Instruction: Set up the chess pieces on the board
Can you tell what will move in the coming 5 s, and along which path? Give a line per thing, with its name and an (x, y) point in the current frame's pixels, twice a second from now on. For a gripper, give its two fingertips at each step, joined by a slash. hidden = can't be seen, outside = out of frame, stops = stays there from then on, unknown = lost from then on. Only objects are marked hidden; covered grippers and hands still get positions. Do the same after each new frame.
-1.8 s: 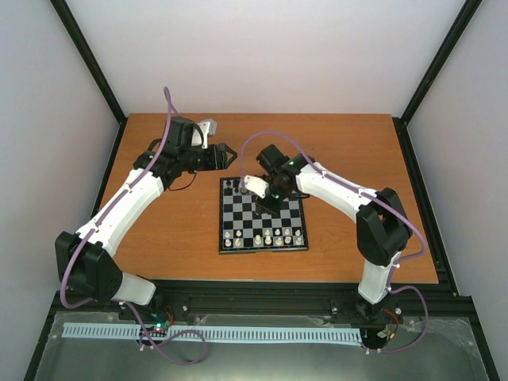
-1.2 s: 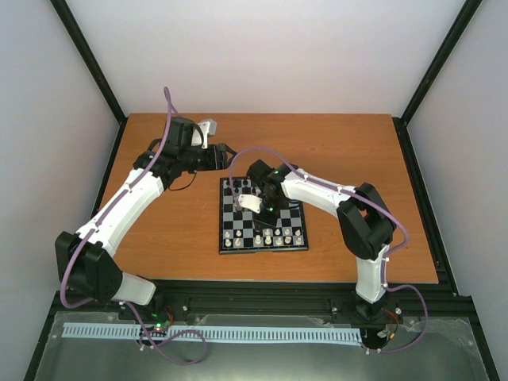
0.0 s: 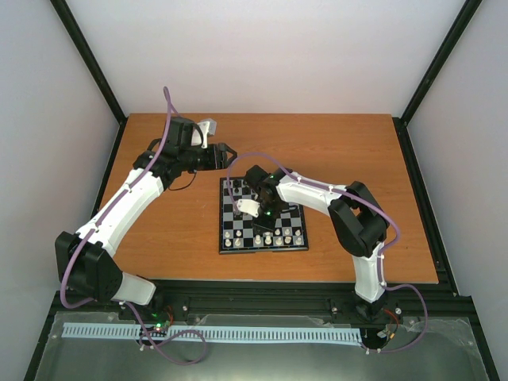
white bishop: (257, 194) (257, 194) (257, 194) hidden hidden hidden (279, 207) (282, 213) (280, 219) stops
white pawn: hidden hidden (265, 210) (265, 210) (265, 210) (266, 211) (271, 215) (273, 219) stops
robot's left gripper: (219, 156)/(236, 155) (220, 156)/(235, 154) (245, 175)/(261, 178) (250, 195)/(260, 198) (254, 194)/(261, 196) (262, 200)/(266, 202) (271, 209)/(273, 211) (276, 211)/(282, 216) (269, 209)/(277, 215) (244, 207)/(256, 212) (243, 209)/(255, 214)
robot's right gripper: (257, 234)/(258, 231) (261, 220)/(264, 213) (296, 213)/(302, 203) (296, 219)/(303, 208) (296, 218)/(302, 206) (295, 218)/(302, 207) (299, 217)/(303, 206) (305, 219)/(308, 208) (296, 211)/(299, 201) (284, 220)/(287, 211) (284, 219)/(287, 212)

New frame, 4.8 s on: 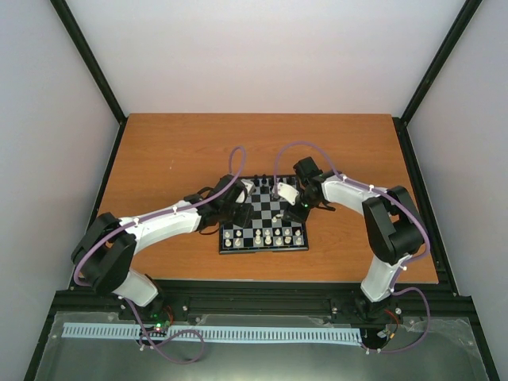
robot's left gripper: (242, 210)/(254, 214) (243, 209)/(255, 214) (252, 207)/(264, 211) (269, 207)/(278, 210) (267, 200)/(276, 203) (253, 192)/(259, 193) (253, 193)/(259, 194) (254, 191)/(259, 192) (254, 192)/(259, 193) (256, 191)/(259, 192) (256, 199)/(259, 200)
robot's right gripper: (284, 220)/(288, 212) (283, 217)/(285, 214) (284, 217)/(286, 214) (284, 208)/(285, 207) (285, 210)/(286, 208) (290, 201)/(292, 197) (302, 211)/(306, 206) stops

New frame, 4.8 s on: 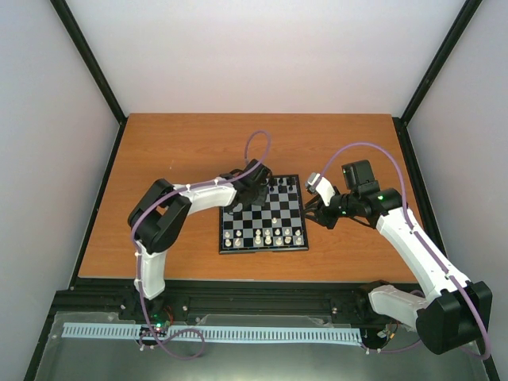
robot's left gripper: (256, 195)/(259, 196) (262, 206)/(264, 207) (263, 213)/(268, 217) (260, 217)/(267, 223) (247, 212)/(258, 218) (240, 215)/(252, 220) (239, 215)/(250, 220) (235, 213)/(246, 217) (233, 213)/(245, 217) (230, 212)/(242, 215) (239, 205)/(249, 205)
robot's right gripper: (302, 214)/(306, 208) (302, 214)/(306, 208) (301, 213)/(303, 204) (289, 203)/(290, 194) (275, 209)/(274, 200) (274, 216)/(272, 207) (273, 219)/(270, 210) (273, 225)/(269, 215) (273, 225)/(268, 216) (272, 223)/(270, 219) (273, 204)/(273, 200)

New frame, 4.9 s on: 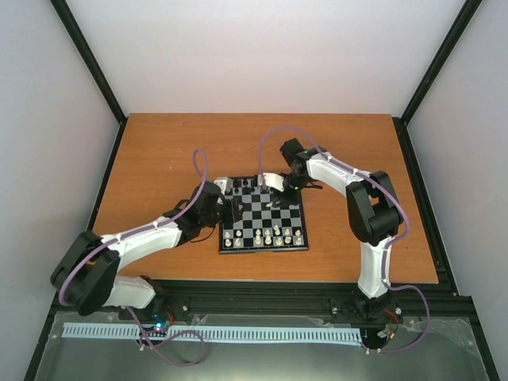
white bishop: (270, 205) hidden hidden hidden hidden hidden hidden hidden hidden (248, 242) (248, 242)
robot's left gripper: (235, 206)/(246, 206) (256, 201)/(264, 200) (263, 200)/(268, 199) (263, 200)/(266, 200) (248, 209)/(251, 209) (240, 233)/(243, 235) (242, 237)/(245, 239) (245, 237)/(248, 239) (247, 238)/(251, 240) (248, 236)/(255, 240) (245, 207)/(259, 216)
robot's right gripper: (273, 206)/(273, 203) (268, 202)/(268, 199) (268, 204)/(268, 201) (268, 207)/(269, 201) (278, 196)/(282, 184) (288, 210)/(295, 198) (288, 207)/(295, 195) (288, 207)/(294, 195) (288, 208)/(294, 196) (288, 208)/(294, 196) (288, 211)/(294, 200)

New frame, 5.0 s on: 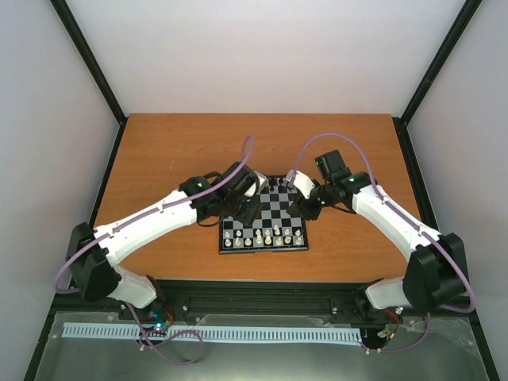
white pawn: (276, 227) (276, 227) (276, 227) (276, 225) (276, 225) (272, 222) (264, 217) hidden hidden hidden (248, 233)
robot's left gripper: (244, 204)/(259, 213) (212, 184)/(232, 191) (214, 184)/(233, 192) (215, 185)/(234, 193) (215, 185)/(234, 193) (216, 186)/(235, 193) (197, 178)/(217, 181) (193, 176)/(213, 178) stops
robot's right gripper: (288, 212)/(293, 202) (278, 222)/(281, 214) (275, 224)/(277, 218) (274, 226)/(277, 220) (275, 225)/(277, 220) (275, 221)/(276, 219) (257, 217)/(257, 216) (244, 233)/(245, 232) (245, 233)/(245, 231) (246, 233)/(246, 231) (248, 225)/(250, 217)

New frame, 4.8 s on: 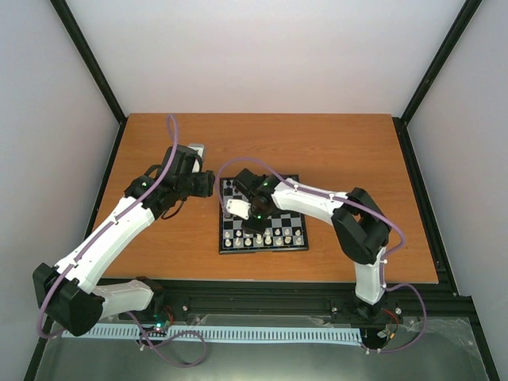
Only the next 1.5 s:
robot's left gripper: (193, 176)/(213, 178) (191, 175)/(212, 177) (188, 178)/(218, 183) (177, 173)/(209, 178)
robot's right gripper: (247, 233)/(248, 226) (276, 192)/(281, 183) (329, 171)/(359, 159) (335, 171)/(367, 165)

